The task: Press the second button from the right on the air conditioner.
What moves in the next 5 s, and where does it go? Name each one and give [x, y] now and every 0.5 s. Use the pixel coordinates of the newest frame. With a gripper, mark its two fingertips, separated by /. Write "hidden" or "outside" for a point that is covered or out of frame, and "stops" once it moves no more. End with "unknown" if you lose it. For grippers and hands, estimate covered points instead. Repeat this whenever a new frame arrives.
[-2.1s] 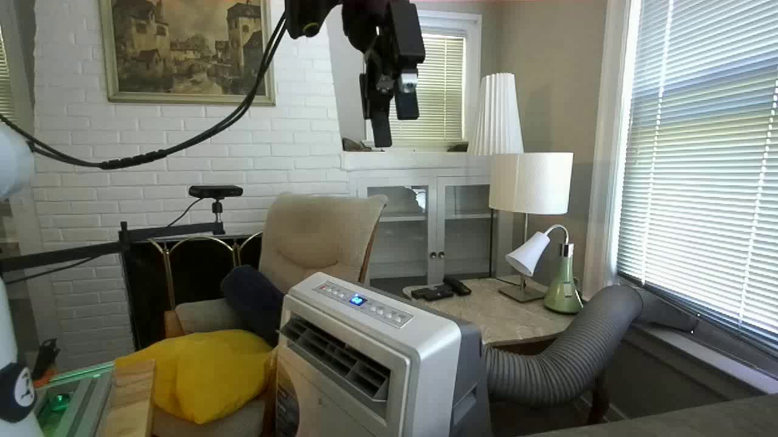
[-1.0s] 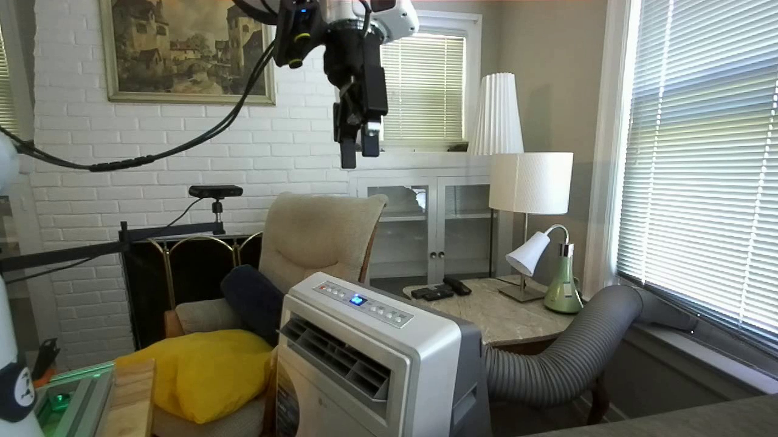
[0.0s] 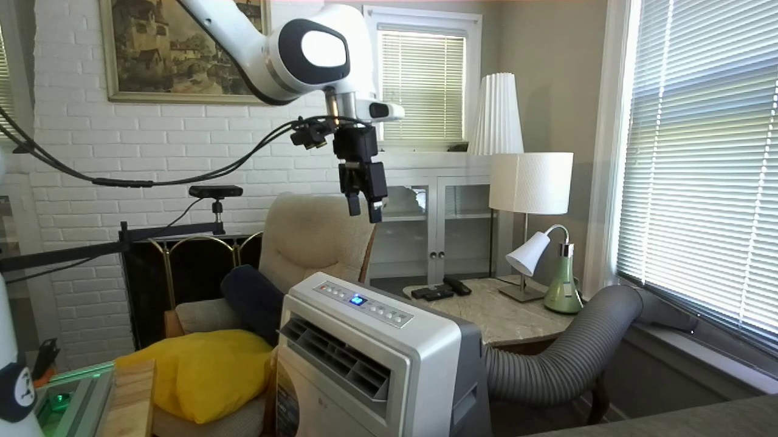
gripper: [375, 222]/[357, 216] [378, 257]/[362, 246] [379, 258]/[363, 248] [381, 264]/[366, 252] [377, 280]/[368, 272] [378, 289]/[376, 288] [380, 297]/[380, 297] [375, 305]/[375, 305] stops

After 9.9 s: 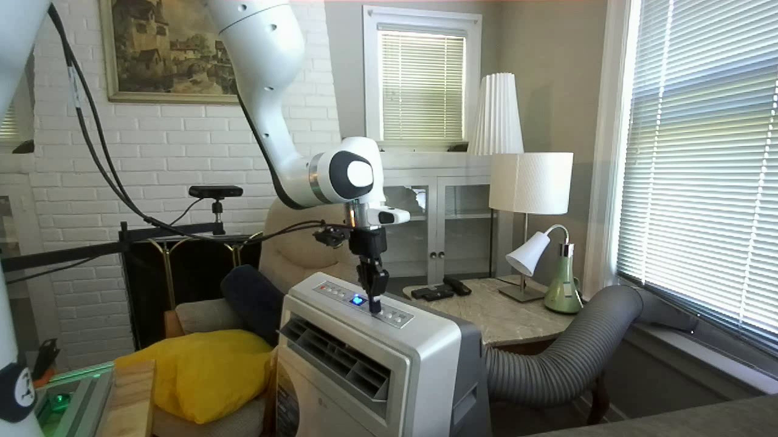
gripper: [375, 311]/[375, 311] [375, 302]/[375, 302] [374, 295]/[374, 295] [372, 295]/[372, 295] [370, 299]/[370, 299] [372, 305]/[372, 304] [374, 308]/[373, 308] [377, 310]/[377, 310] [377, 310]/[377, 310] [381, 299]/[377, 297] [377, 276]/[363, 270]

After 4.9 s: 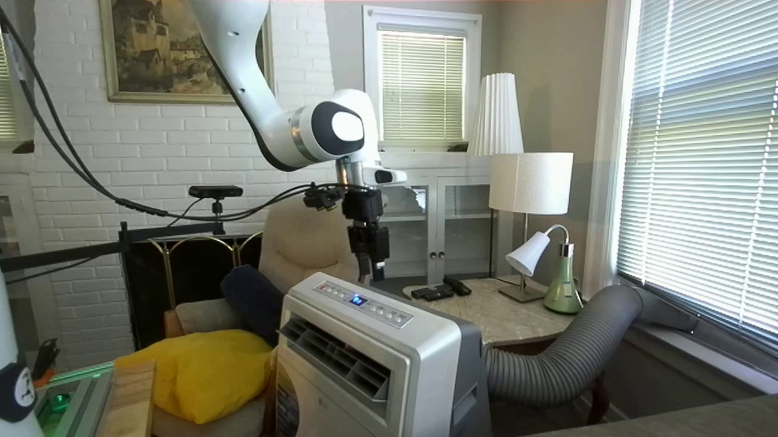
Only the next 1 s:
gripper: [378, 279]/[366, 274] [363, 253]/[346, 248] [355, 240]/[339, 237]

